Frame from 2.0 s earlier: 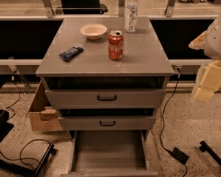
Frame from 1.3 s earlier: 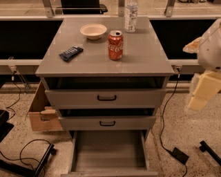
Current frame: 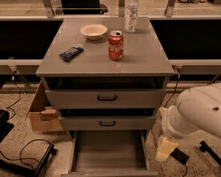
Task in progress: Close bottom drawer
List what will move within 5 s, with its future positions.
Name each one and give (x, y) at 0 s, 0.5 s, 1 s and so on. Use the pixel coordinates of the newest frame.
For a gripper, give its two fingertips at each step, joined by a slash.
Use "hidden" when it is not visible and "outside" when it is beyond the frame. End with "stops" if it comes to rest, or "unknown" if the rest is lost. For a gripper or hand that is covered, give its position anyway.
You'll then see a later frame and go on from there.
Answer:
white robot gripper with yellow fingers: (161, 110)/(160, 159) (159, 115)/(158, 162) (157, 120)/(157, 165) (153, 127)/(153, 170) (148, 136)/(146, 176) (146, 143)/(143, 176) (145, 147)/(142, 174) (145, 150)/(142, 174) (144, 152)/(143, 175) (144, 164)/(142, 176) (142, 172)/(141, 176)

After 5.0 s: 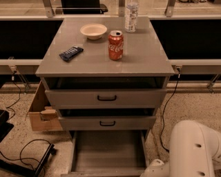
grey drawer with black handle: (109, 155) (109, 154) (109, 153) (109, 151) (109, 150) (109, 147) (109, 144) (109, 144) (109, 143) stops
white robot gripper with yellow fingers: (142, 172)/(141, 176) (140, 174)/(138, 176) (137, 172)/(136, 176) (136, 170)/(135, 176) (135, 168)/(135, 176) (134, 161)/(133, 173) (133, 154)/(132, 169) (131, 153)/(130, 165) (131, 152)/(130, 163) (130, 151)/(129, 162) (130, 150)/(129, 160)

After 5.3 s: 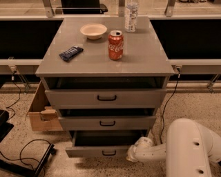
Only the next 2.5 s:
grey drawer with black handle: (109, 141) (109, 139) (109, 137) stops
white robot gripper with yellow fingers: (129, 149)/(128, 159) (129, 147)/(129, 164) (130, 144)/(130, 169) (131, 143)/(133, 173) (137, 143)/(142, 175) (142, 142)/(149, 176)

